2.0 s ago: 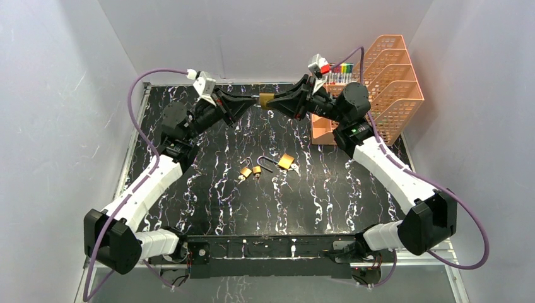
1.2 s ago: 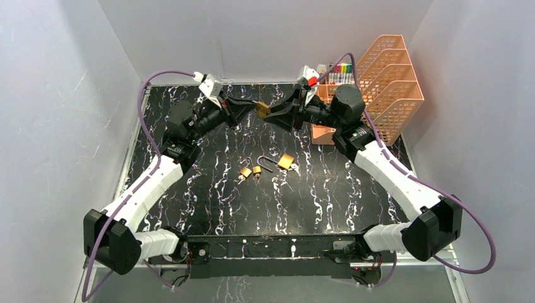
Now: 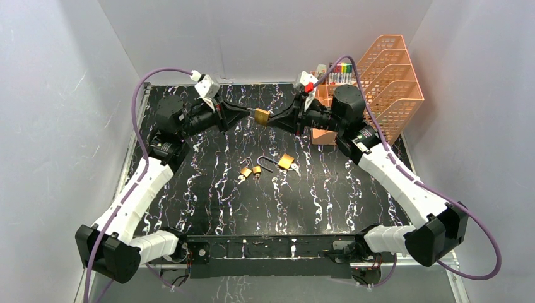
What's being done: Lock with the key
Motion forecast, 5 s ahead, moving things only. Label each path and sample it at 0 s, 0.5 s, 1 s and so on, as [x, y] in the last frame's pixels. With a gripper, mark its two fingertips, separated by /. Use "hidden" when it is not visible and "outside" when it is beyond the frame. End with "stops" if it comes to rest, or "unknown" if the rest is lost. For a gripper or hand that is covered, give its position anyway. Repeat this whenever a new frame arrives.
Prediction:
large closed brass padlock: [261, 116] [216, 95] [203, 102] [207, 106] [220, 110] [224, 109] stops
robot's left gripper: [245, 107]/[246, 108] [202, 83]/[204, 84] [200, 93]/[201, 93] [205, 97]/[206, 97] [219, 103]/[220, 103] [223, 101]/[224, 101] [223, 104]/[224, 104] [218, 104]/[229, 105] [204, 83]/[224, 84] [198, 95]/[219, 94] [213, 106]/[232, 113]
robot's right gripper: [269, 119]/[269, 119] [279, 134]/[279, 134] [266, 118]/[266, 118] [244, 104]/[244, 104] [238, 110]/[238, 110] [238, 118]/[238, 118] [239, 112]/[241, 112] [237, 117]/[243, 115] [255, 122]/[267, 115] [258, 154]/[274, 139] [254, 170]/[270, 161]

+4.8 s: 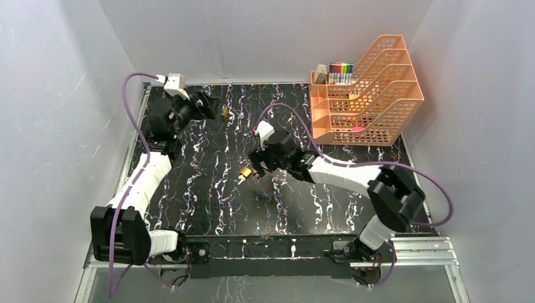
small long-shackle brass padlock: [257, 170] hidden hidden hidden hidden hidden [259, 151] [262, 143] [259, 149] [260, 147] [261, 136]
robot's left gripper: [200, 96]/[221, 98] [230, 120]/[240, 134] [228, 115]/[240, 127] [228, 116]/[240, 128] [229, 117]/[240, 128] [229, 117]/[240, 127] [237, 121]/[242, 133] [247, 131]/[246, 146] [252, 137]/[250, 146] [253, 144]/[253, 145] [252, 127]/[252, 128]
robot's right gripper: [253, 166]/[269, 153] [255, 168]/[270, 165] [253, 171]/[266, 168] [254, 172]/[264, 169] [253, 170]/[260, 168] [250, 177]/[255, 174] [266, 147]/[271, 143] [265, 151]/[267, 148] [263, 152]/[264, 150] [264, 150]/[265, 147] [275, 149]/[283, 129]

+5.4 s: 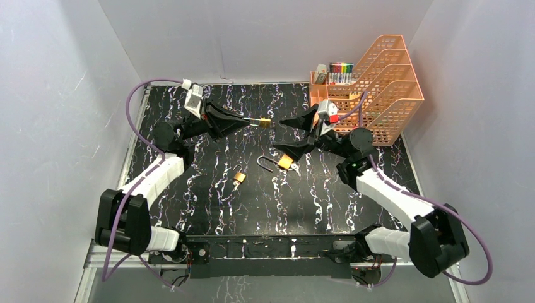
robot's left gripper: [250, 119]/[250, 120] [250, 119]/[250, 120] [250, 118]/[250, 119] [251, 118]/[250, 127] [251, 119]/[249, 133] [250, 120]/[249, 128] stops
robot's right gripper: [273, 142]/[280, 121] [268, 125]/[270, 113] [262, 123]/[262, 117] [262, 121]/[262, 121] [271, 119]/[271, 119] [270, 121]/[270, 121] [267, 120]/[267, 120] [266, 118]/[266, 118] [265, 116]/[265, 116] [257, 115]/[257, 115] [255, 114]/[255, 114]

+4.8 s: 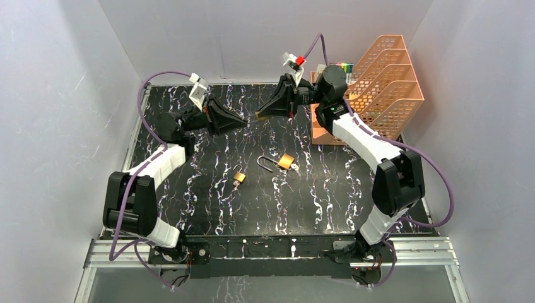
small long-shackle brass padlock: [257, 117] [250, 123] [251, 127] [258, 127] [260, 122] [260, 121] [260, 121] [256, 118] [229, 105] [213, 124] [208, 138]
robot's left gripper: [249, 122]/[249, 123] [251, 122]/[251, 123] [251, 117]/[250, 125] [251, 113]/[250, 130] [252, 123]/[252, 124] [251, 122]/[251, 123] [251, 121]/[250, 122] [248, 121]/[248, 122] [220, 101]/[221, 101] [207, 123]/[208, 123] [205, 141]/[206, 141]
robot's right gripper: [255, 113]/[255, 113] [247, 118]/[247, 118] [251, 122]/[251, 122] [256, 121]/[256, 121] [260, 117]/[260, 117] [267, 118]/[266, 111] [269, 116]/[269, 114] [271, 114]/[271, 114] [282, 106]/[282, 106] [239, 117]/[239, 117] [237, 129]/[237, 129]

